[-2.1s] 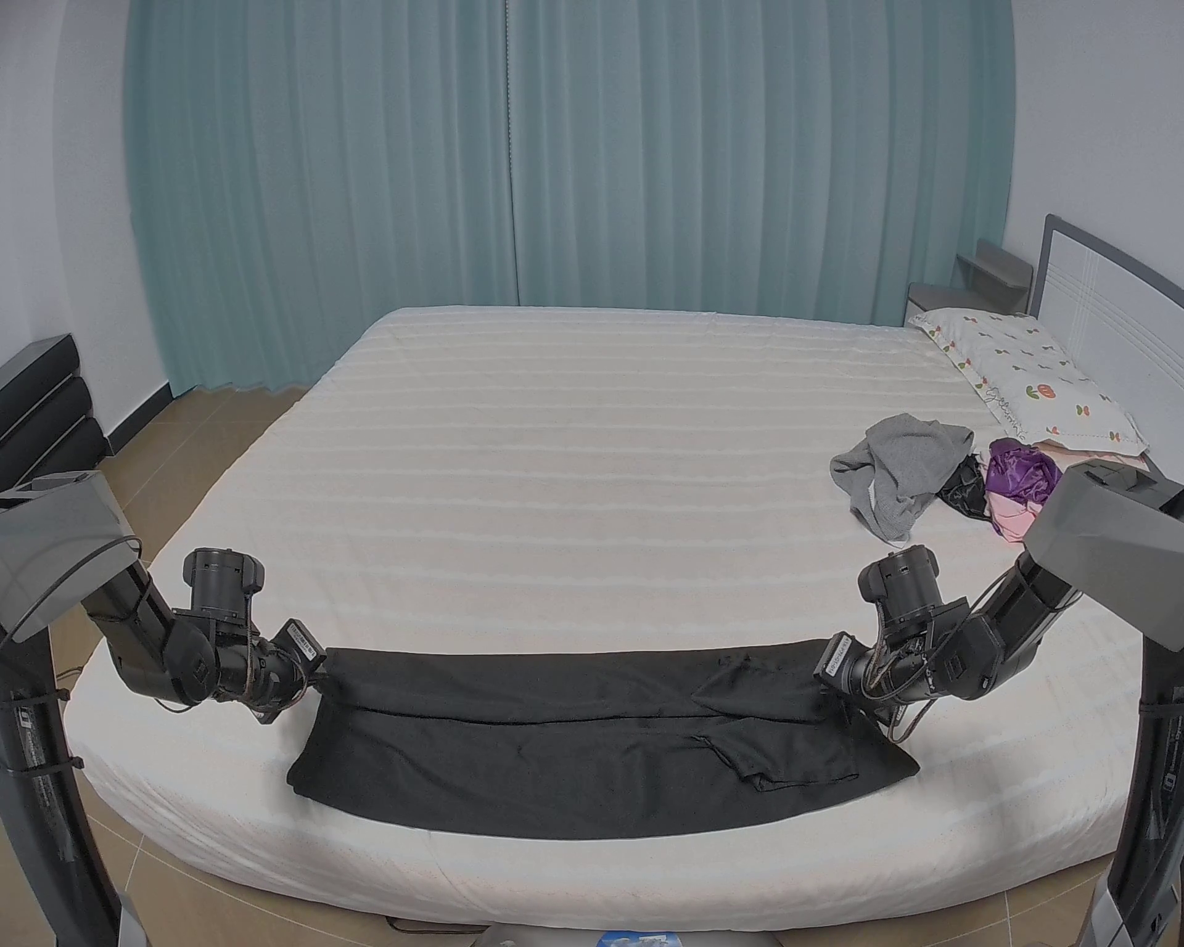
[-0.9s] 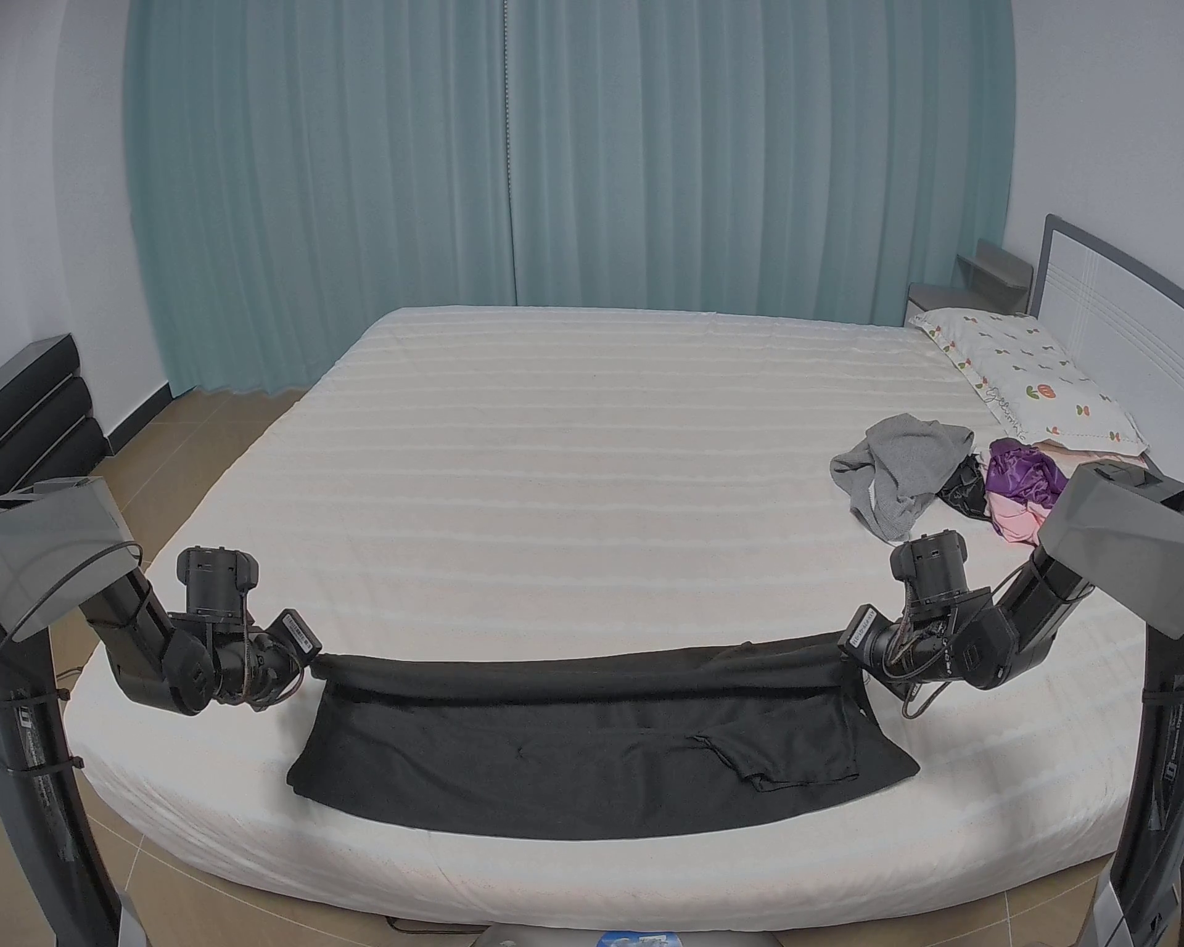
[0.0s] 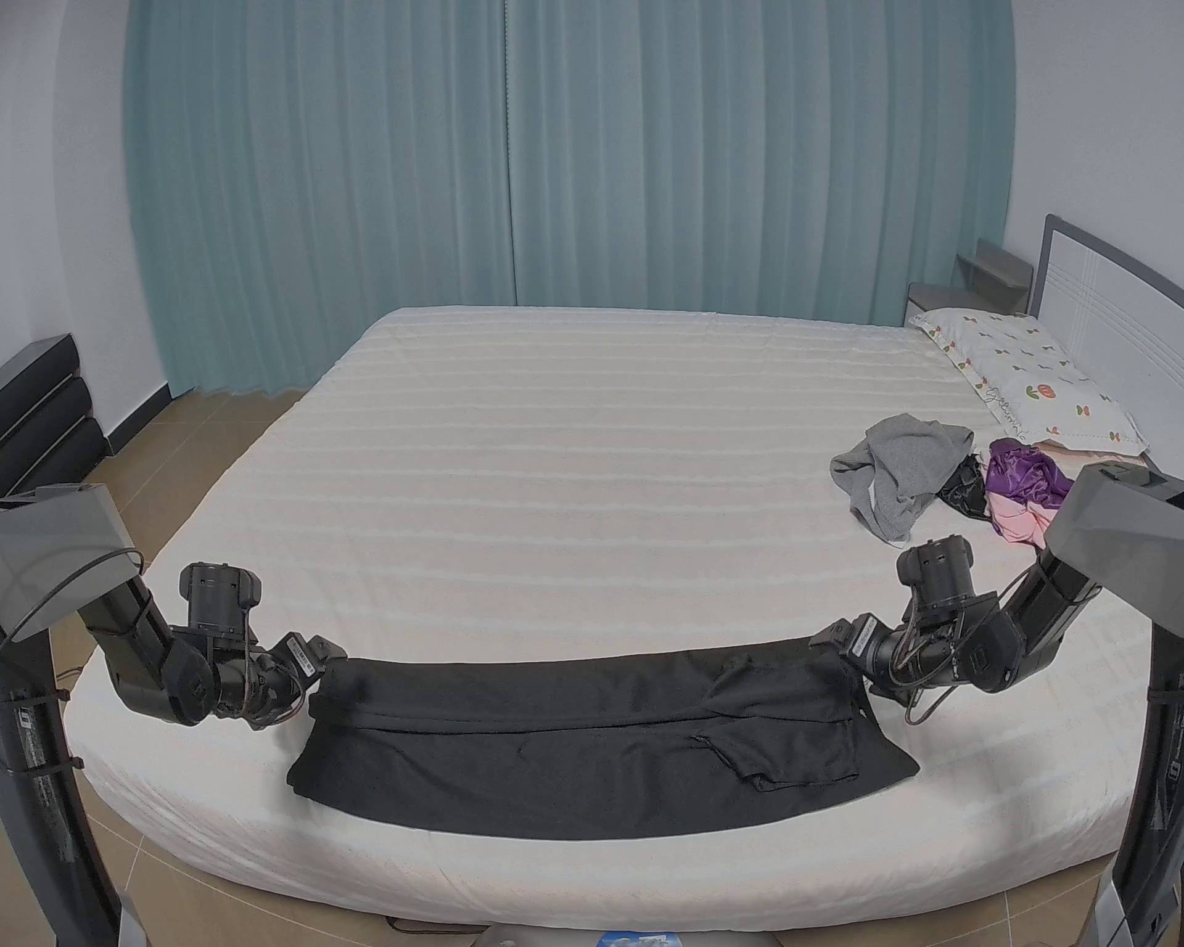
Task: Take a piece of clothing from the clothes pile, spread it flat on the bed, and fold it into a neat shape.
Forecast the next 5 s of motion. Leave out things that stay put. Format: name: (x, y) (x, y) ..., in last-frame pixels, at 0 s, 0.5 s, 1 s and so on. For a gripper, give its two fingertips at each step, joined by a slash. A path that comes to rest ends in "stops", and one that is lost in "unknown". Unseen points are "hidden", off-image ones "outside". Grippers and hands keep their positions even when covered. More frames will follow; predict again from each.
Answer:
black garment: (596, 742) (596, 742) (596, 742) (596, 742) (596, 742) (596, 742) (598, 723) (600, 707) stops
robot's left gripper: (289, 706)/(342, 659) (305, 665)/(355, 616) (330, 649)/(333, 646) (331, 653)/(333, 651) (330, 652)/(333, 649) (301, 678)/(344, 623) (290, 733)/(332, 675) (298, 739)/(345, 684) (295, 751)/(333, 712) (299, 749)/(302, 746) (295, 753)/(297, 751)
robot's right gripper: (818, 645)/(874, 689) (826, 611)/(875, 658) (820, 617)/(869, 663) (845, 642)/(850, 646) (856, 641)/(860, 645) (842, 622)/(884, 674) (857, 620)/(893, 677) stops

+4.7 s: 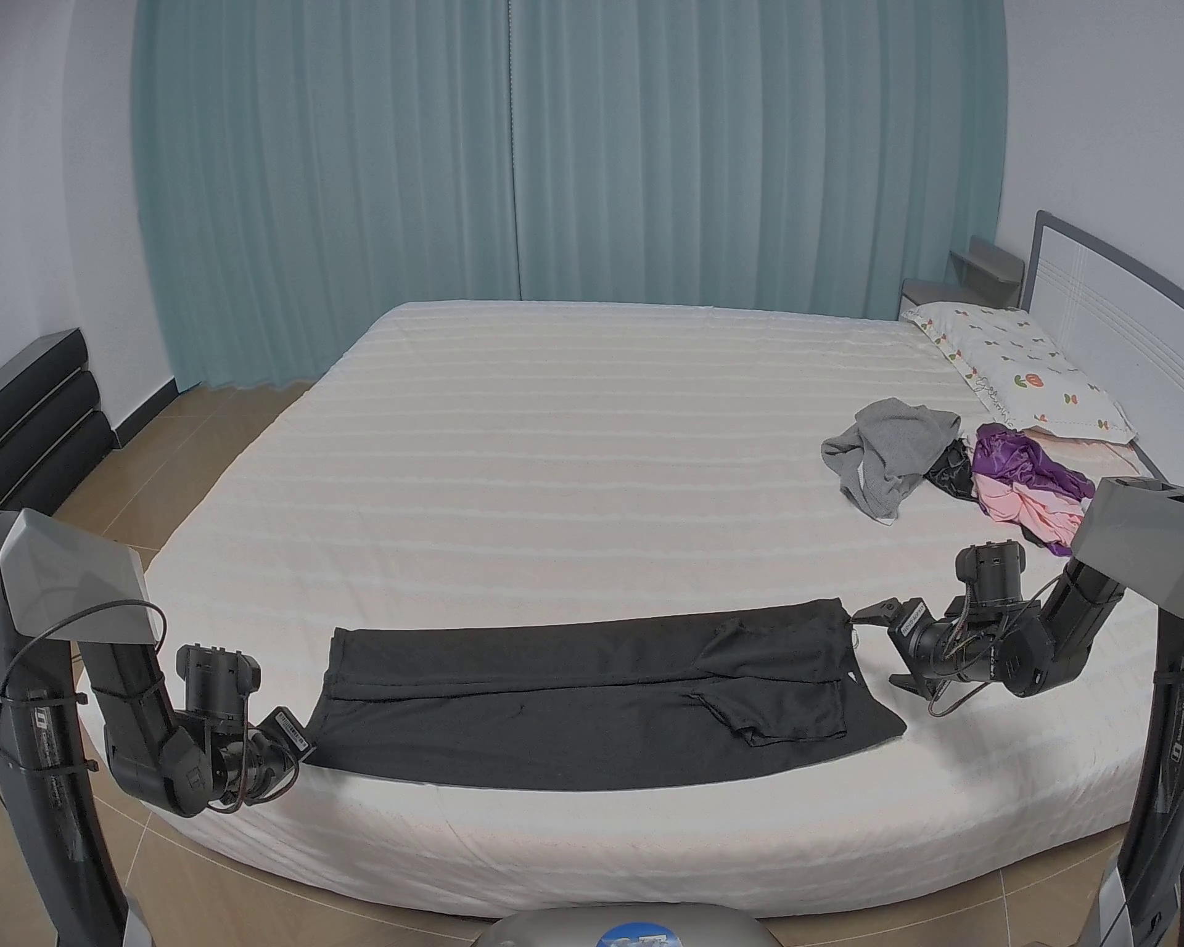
robot's left gripper: (297, 753)/(300, 750) (289, 758)/(303, 746) (278, 759)/(323, 703) (281, 746)/(322, 688) (281, 749)/(322, 691) (281, 750)/(323, 692) (281, 749)/(322, 692) (281, 750)/(322, 692) (281, 749)/(322, 691) (280, 735)/(314, 671) (278, 717)/(317, 658)
robot's right gripper: (855, 621)/(892, 678) (855, 621)/(892, 678) (852, 616)/(889, 674) (793, 651)/(836, 717) (765, 678)/(815, 736) (757, 695)/(809, 750) (755, 702)/(809, 754) (780, 728)/(783, 732) (785, 720)/(791, 726) (792, 656)/(836, 716) (812, 635)/(848, 700)

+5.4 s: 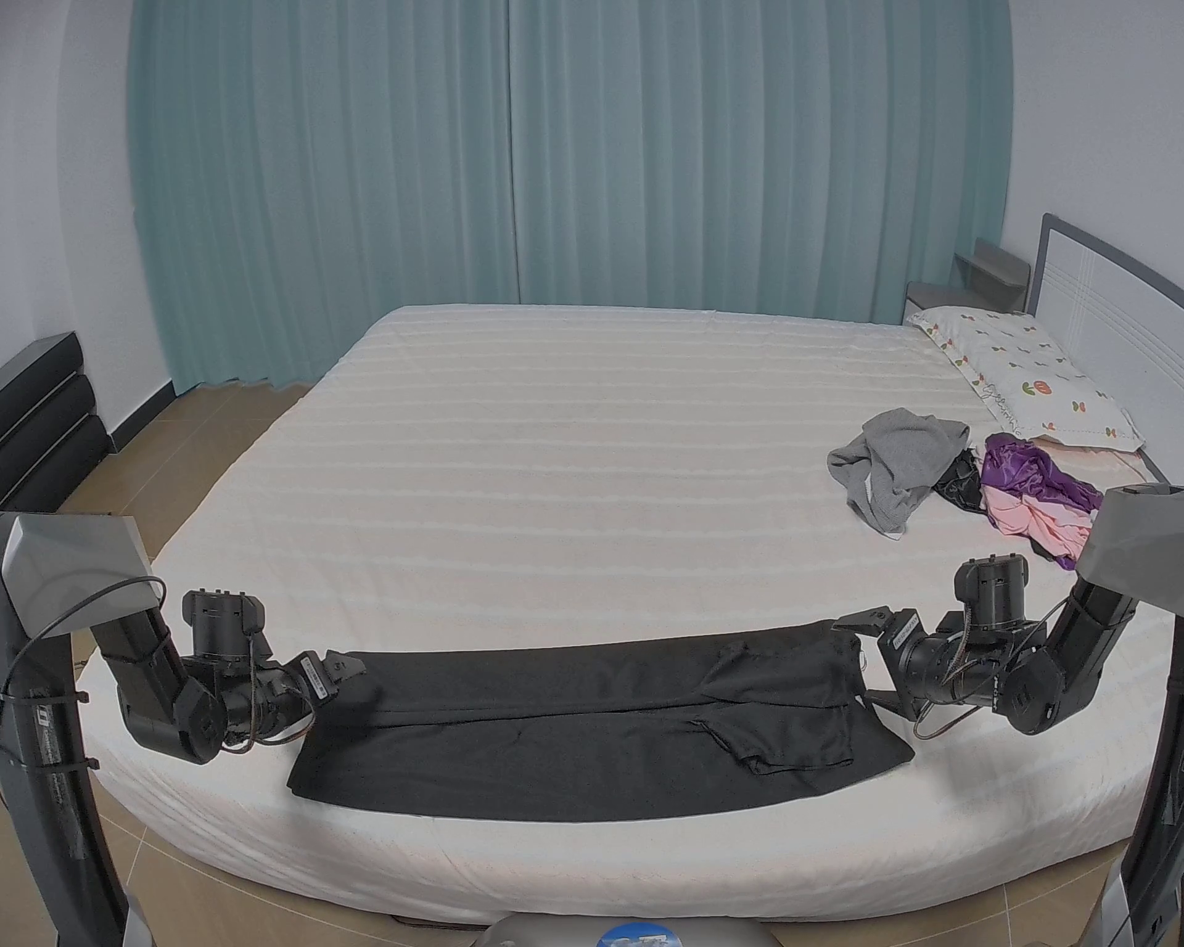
black garment: (596, 727) (596, 727) (596, 727) (596, 727) (596, 726) (596, 725) (596, 721) (597, 705) (581, 700) (550, 697) (520, 695)
robot's left gripper: (303, 705)/(360, 668) (308, 707)/(371, 685) (320, 715)/(373, 698) (340, 704)/(346, 702) (339, 696)/(344, 694) (339, 682)/(344, 680) (338, 683)/(343, 681) (341, 672)/(346, 669) (343, 649)/(348, 645) (377, 638)/(383, 634) (431, 634)/(438, 631)

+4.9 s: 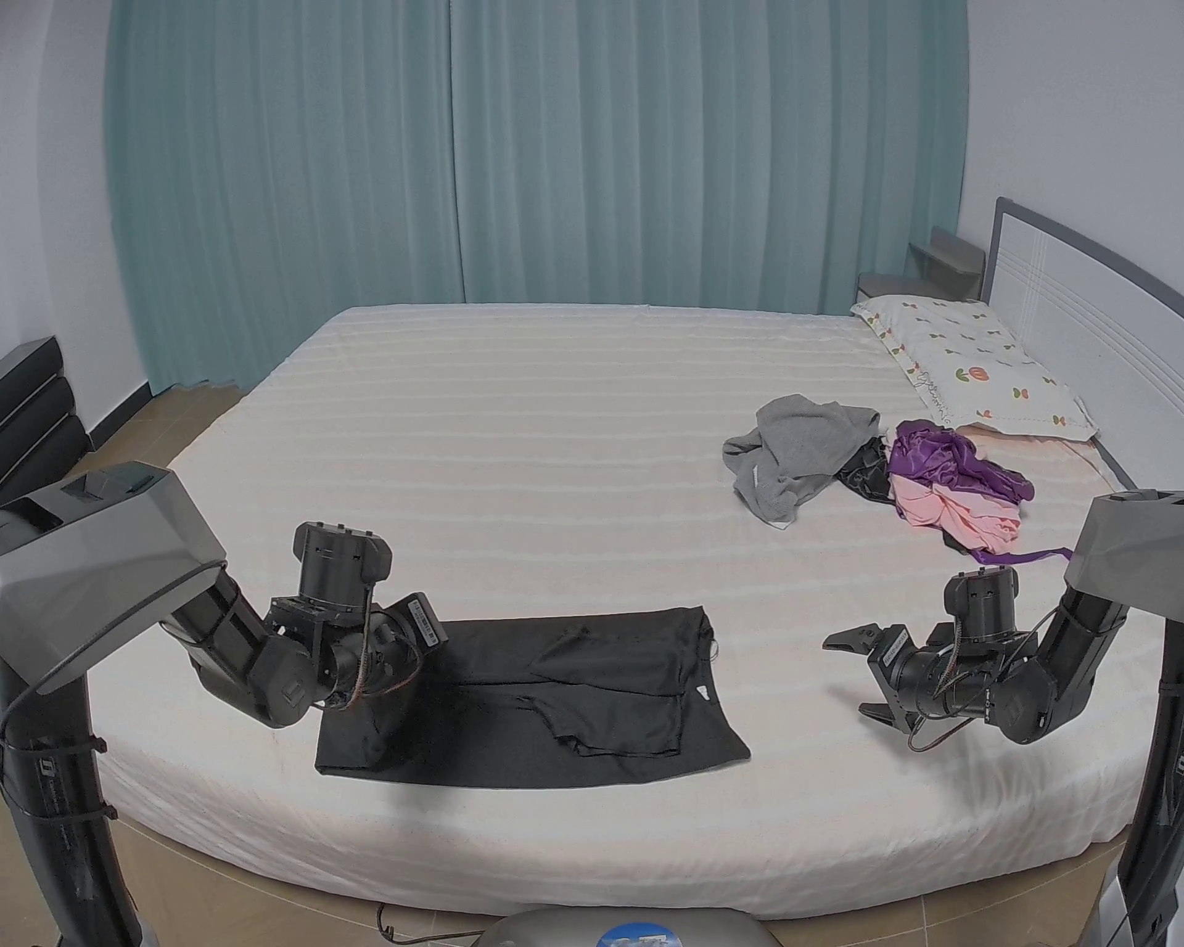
black garment: (529, 695) (482, 695) (453, 697) (452, 702) (452, 707) (475, 709) (514, 711) (585, 713) (633, 715) (651, 718) (666, 720)
robot's left gripper: (420, 634)/(427, 631) (482, 619)/(488, 616) (512, 621)/(520, 616) (482, 646)/(553, 596) (400, 680)/(455, 616) (369, 703)/(406, 628) (361, 709)/(396, 634) stops
robot's right gripper: (828, 645)/(863, 707) (825, 651)/(861, 710) (824, 652)/(861, 711) (824, 652)/(861, 711) (824, 652)/(861, 711) (825, 652)/(861, 711) (824, 650)/(861, 709) (763, 666)/(819, 714) (710, 700)/(792, 709) (732, 717)/(814, 717) (800, 748)/(881, 747)

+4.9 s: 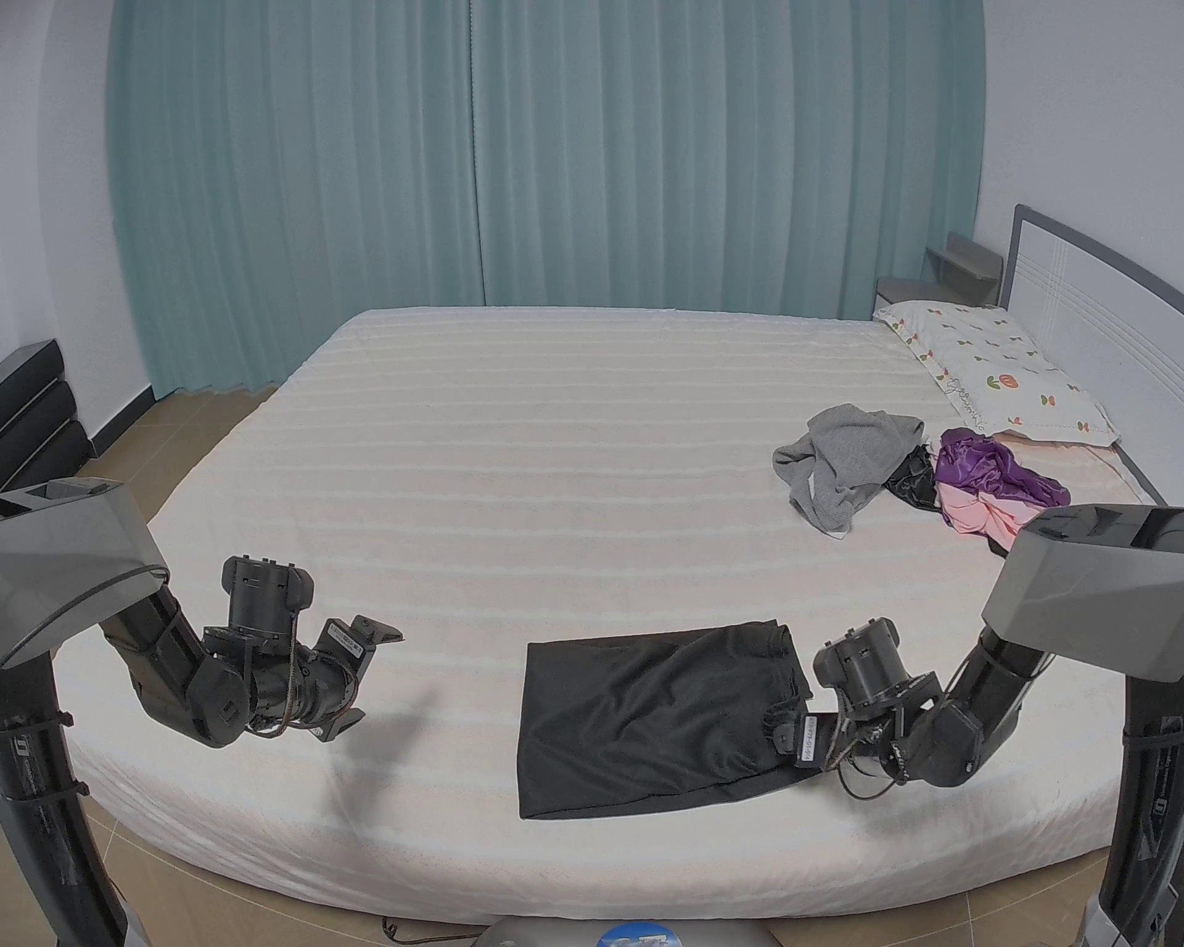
robot's right gripper: (784, 734)/(865, 733) (816, 727)/(890, 738) (767, 697)/(837, 714) (811, 727)/(815, 728) (838, 741)/(842, 742) (835, 749)/(860, 754) (816, 702)/(884, 722) (795, 636)/(858, 666) (760, 617)/(821, 648) (785, 640)/(788, 642) (809, 629)/(813, 632)

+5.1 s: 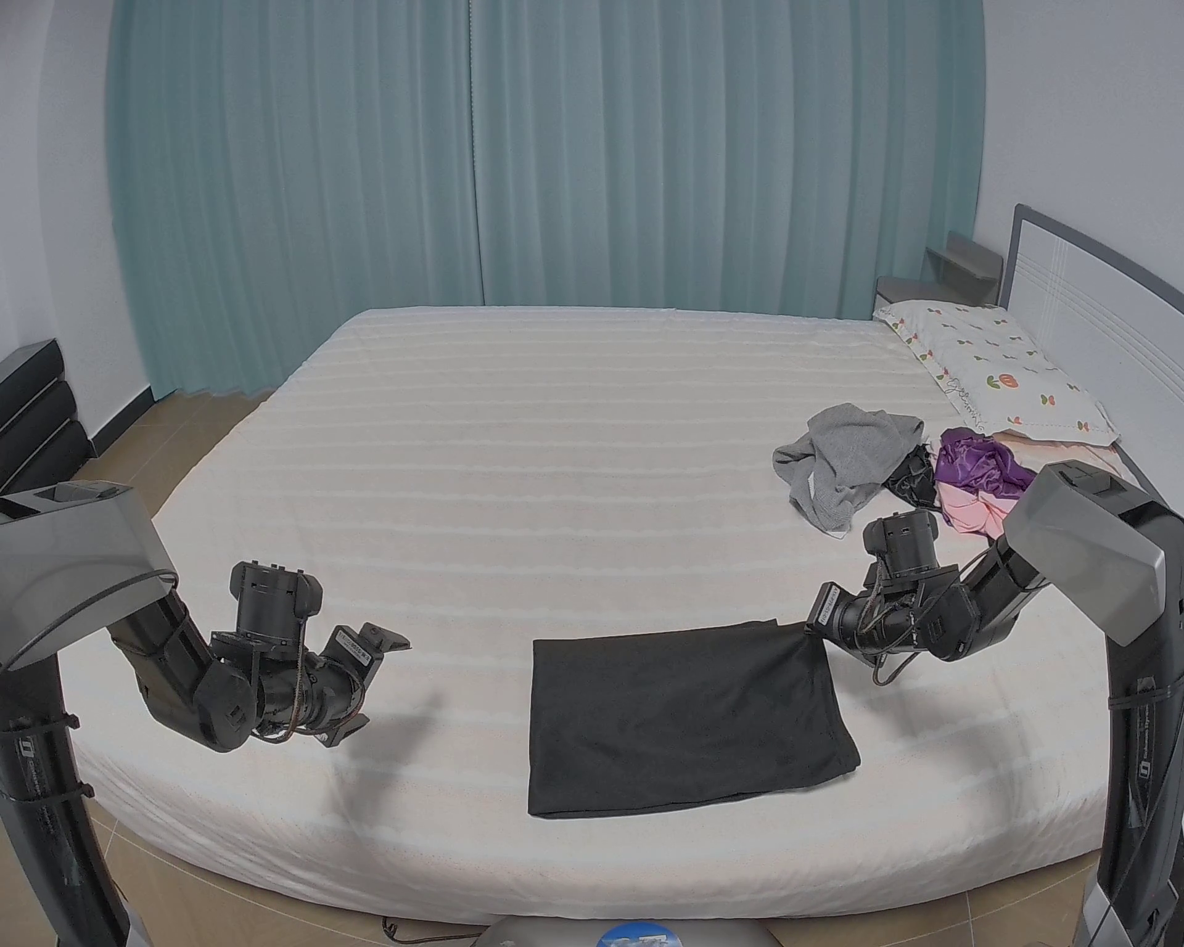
robot's right gripper: (811, 629)/(814, 631) (817, 631)/(824, 636) (793, 646)/(851, 680) (813, 737)/(874, 756) (855, 762)/(858, 764) (856, 767)/(868, 770) (811, 663)/(868, 691) (803, 629)/(826, 644) (814, 633)/(817, 635) (801, 611)/(849, 656) (842, 623)/(874, 687)

